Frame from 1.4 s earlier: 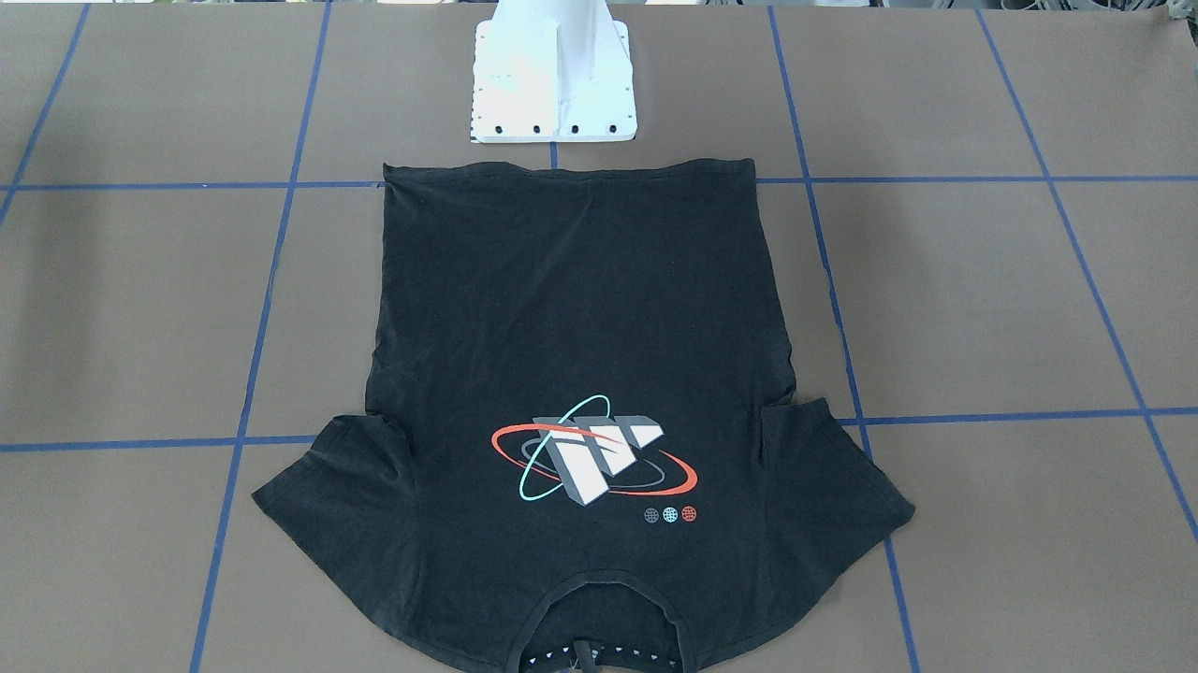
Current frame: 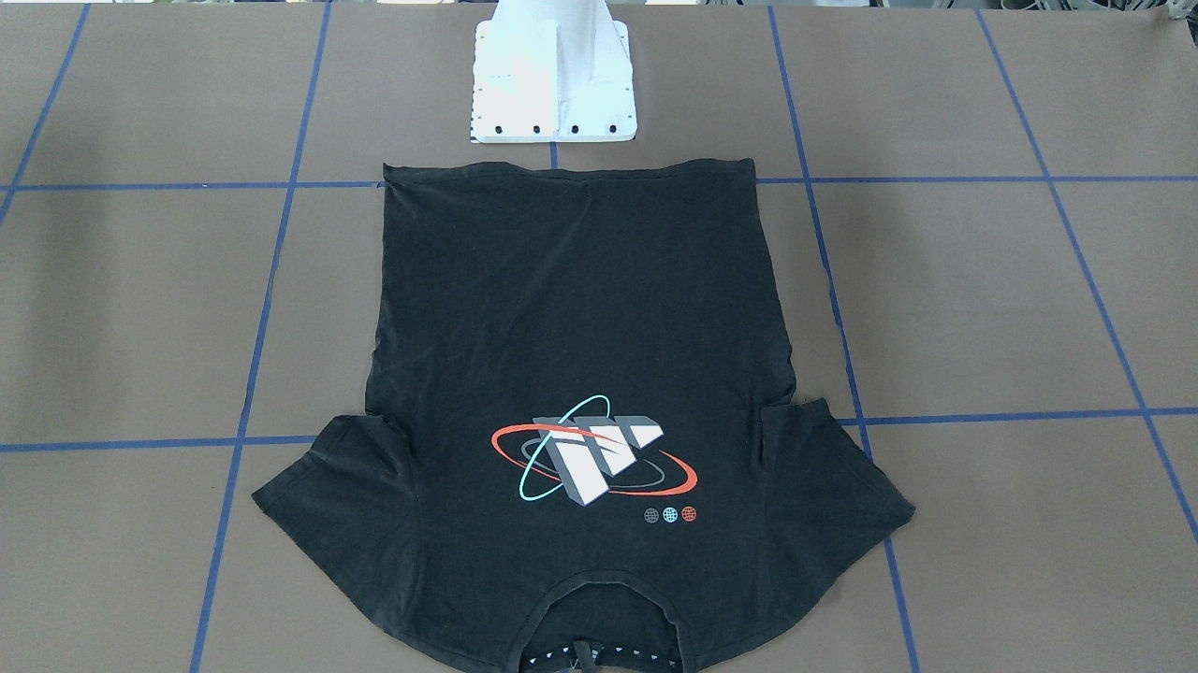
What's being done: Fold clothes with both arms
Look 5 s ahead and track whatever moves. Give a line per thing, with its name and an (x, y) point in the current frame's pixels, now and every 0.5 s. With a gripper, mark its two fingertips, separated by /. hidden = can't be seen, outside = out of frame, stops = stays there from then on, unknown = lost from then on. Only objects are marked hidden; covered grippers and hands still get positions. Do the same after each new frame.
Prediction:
robot's right gripper: outside outside (48, 367)/outside (180, 435)/(105, 450) (244, 480)/(175, 492) (263, 489)/(203, 500) (272, 489)/(218, 498) (269, 491)/(223, 499) (273, 489)/(229, 497) (276, 492)/(233, 499) (267, 498)/(245, 501)

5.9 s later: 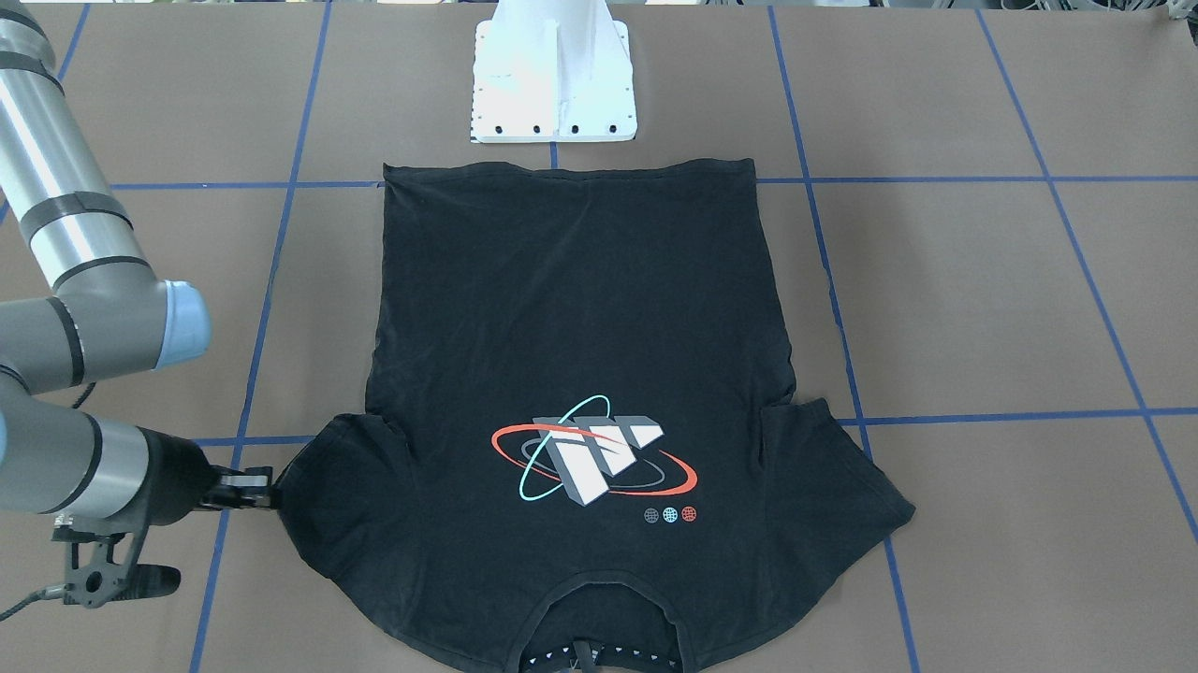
robot's left gripper: outside outside outside outside (1172, 391)/(1094, 354) (1018, 492)/(944, 459) (949, 527)/(884, 498) (946, 528)/(899, 508) (940, 521)/(900, 506) (937, 518)/(898, 504) (928, 515)/(892, 502)
robot's right gripper: (279, 501)/(279, 501) (409, 486)/(409, 486) (495, 488)/(494, 488) (517, 490)/(507, 489) (540, 480)/(485, 480) (447, 422)/(378, 425) (394, 406)/(327, 408) stops

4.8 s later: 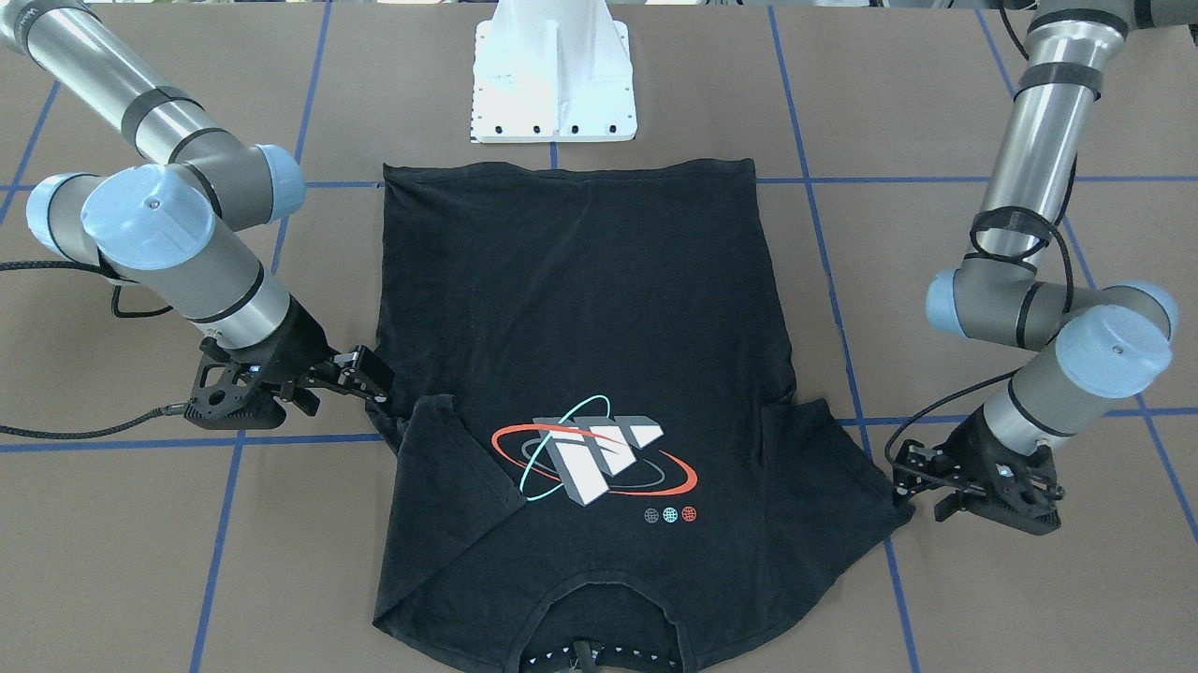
robot's left gripper: (931, 516)/(893, 502) (926, 514)/(890, 501) (921, 512)/(886, 499) (909, 509)/(889, 502) (876, 496)/(876, 496) (794, 480)/(794, 480) (703, 484)/(702, 484) (718, 484)/(675, 470) (770, 424)/(707, 397) (792, 401)/(731, 377) (813, 381)/(753, 356)
robot's right gripper: (387, 409)/(320, 411) (386, 410)/(319, 412) (387, 410)/(320, 412) (386, 411)/(318, 412) (387, 410)/(320, 412) (387, 411)/(320, 412) (385, 414)/(319, 414) (393, 415)/(328, 411) (411, 324)/(357, 314) (415, 223)/(366, 218) (415, 182)/(367, 179)

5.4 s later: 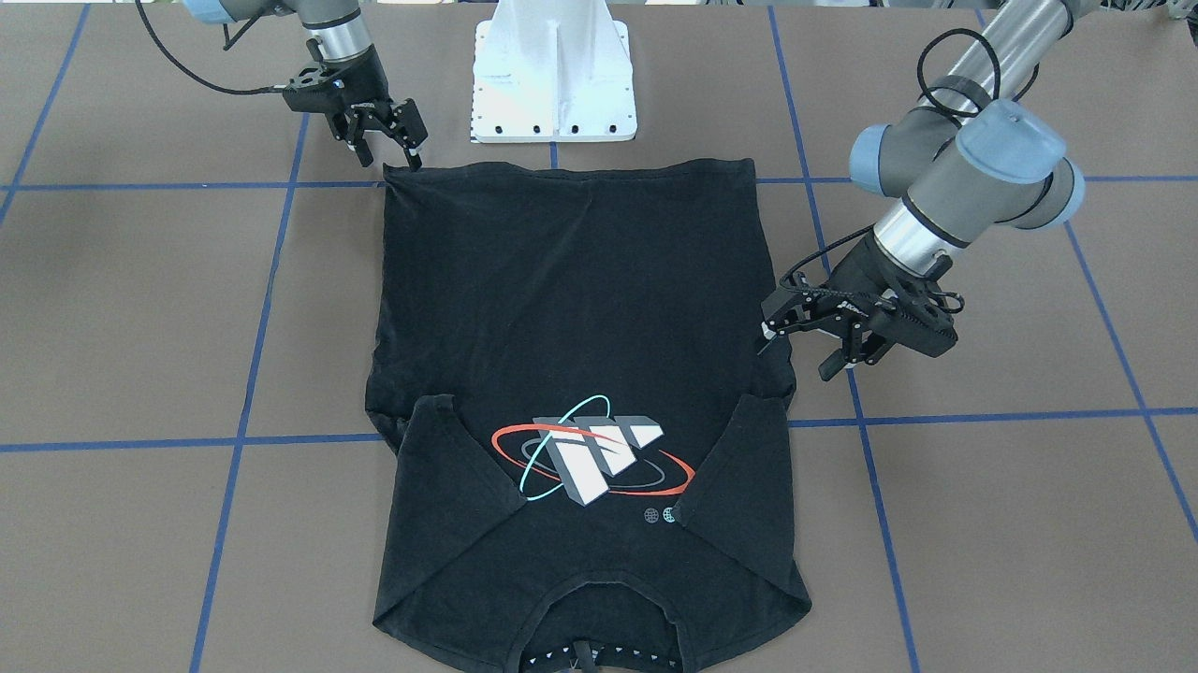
robot's left gripper: (817, 377)/(757, 353) (822, 376)/(763, 353) (824, 376)/(765, 353) (818, 360)/(761, 340) (807, 275)/(757, 259) (770, 211)/(725, 203) (759, 178)/(720, 175) (751, 173)/(719, 172) (755, 167)/(723, 167) (744, 161)/(720, 160) (732, 161)/(732, 161)
robot's right gripper: (416, 172)/(371, 168) (410, 176)/(377, 173) (397, 177)/(393, 176) (383, 166)/(382, 166) (381, 155)/(380, 155) stops

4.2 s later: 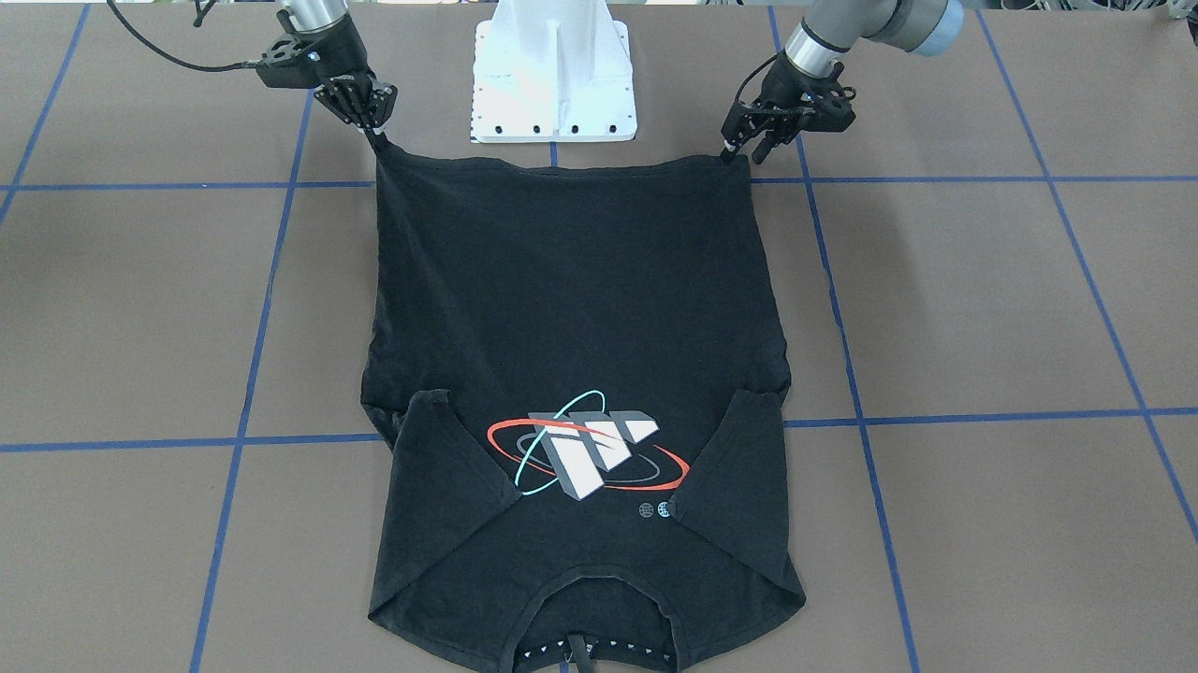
black printed T-shirt: (580, 415) (580, 413) (580, 410) (576, 397) (570, 380) (571, 400) (574, 432) (577, 464) (584, 479) (592, 486) (599, 492)
robot's left gripper: (750, 163)/(721, 163) (736, 161)/(726, 161) (738, 150)/(738, 150) (733, 107)/(732, 107) (721, 109)/(721, 108) (771, 223)/(770, 222) (812, 324)/(811, 324) (807, 439)/(806, 439) (825, 506)/(824, 506) (835, 518)/(835, 518) (860, 531)/(851, 532)
robot's right gripper: (383, 151)/(382, 151) (381, 152)/(380, 151) (381, 151)/(380, 151) (361, 132)/(360, 131) (352, 124)/(351, 124) (337, 218)/(336, 218) (303, 331)/(301, 331) (320, 427)/(318, 427) (332, 488)/(331, 487) (341, 511)/(339, 510) (368, 543)/(334, 523)

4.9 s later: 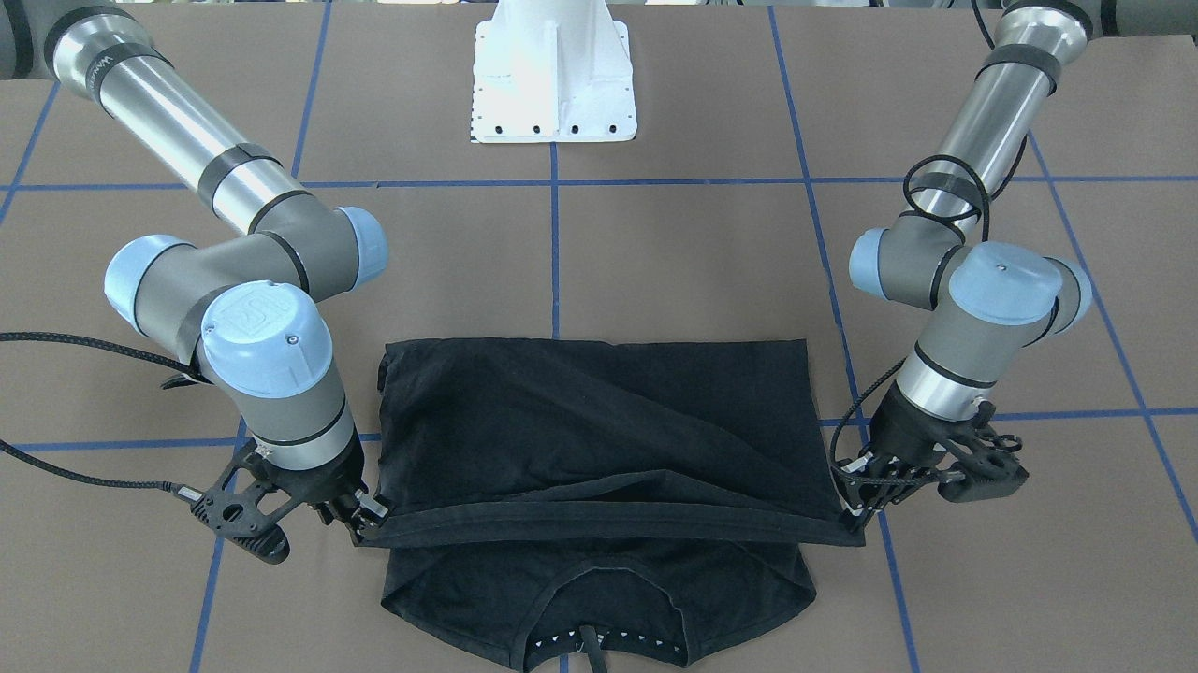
black printed T-shirt: (599, 492) (599, 492) (599, 492) (599, 492) (599, 492) (598, 491) (594, 487) (589, 484) (556, 426) (509, 311) (507, 308)
robot's left gripper: (856, 529)/(850, 530) (892, 546)/(867, 550) (896, 551)/(868, 555) (897, 552)/(869, 556) (898, 552)/(870, 556) (898, 552)/(870, 555) (899, 551)/(871, 555) (898, 551)/(870, 555) (882, 538)/(854, 539) (843, 495)/(816, 492) (826, 409)/(800, 404)
robot's right gripper: (366, 541)/(333, 522) (383, 520)/(347, 494) (409, 410)/(372, 390) (420, 366)/(385, 349) (405, 362)/(372, 344) (408, 356)/(378, 340) (397, 349)/(393, 347) (395, 337)/(395, 337) (389, 236)/(389, 236) (420, 74)/(418, 73) (423, 68)/(396, 53)

